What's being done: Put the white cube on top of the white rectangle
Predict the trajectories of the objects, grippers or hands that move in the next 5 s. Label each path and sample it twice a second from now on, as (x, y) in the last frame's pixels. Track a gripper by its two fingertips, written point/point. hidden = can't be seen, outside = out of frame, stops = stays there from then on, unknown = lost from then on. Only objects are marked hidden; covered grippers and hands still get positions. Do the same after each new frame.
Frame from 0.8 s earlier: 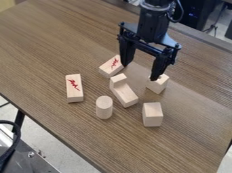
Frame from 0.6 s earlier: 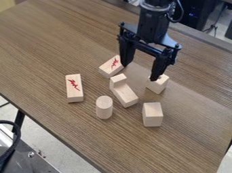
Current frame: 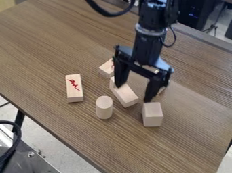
plain pale wooden cube: (153, 114) (153, 114) (154, 114) (147, 107) (135, 96) (122, 85) (116, 79) (117, 80) (119, 82) (120, 83) (122, 84)
rectangular wooden block with raised end: (123, 91) (123, 91) (123, 91) (123, 91) (123, 91) (123, 91) (123, 91) (123, 91) (123, 91) (121, 89) (118, 88)
black robot gripper: (118, 87)/(146, 102) (133, 106)/(160, 123) (134, 111)/(160, 127) (129, 107)/(153, 122) (118, 98)/(140, 111) (108, 89)/(128, 99) (103, 84)/(121, 93) (104, 85)/(122, 95) (106, 86)/(123, 96) (107, 86)/(126, 97) (107, 86)/(129, 98)

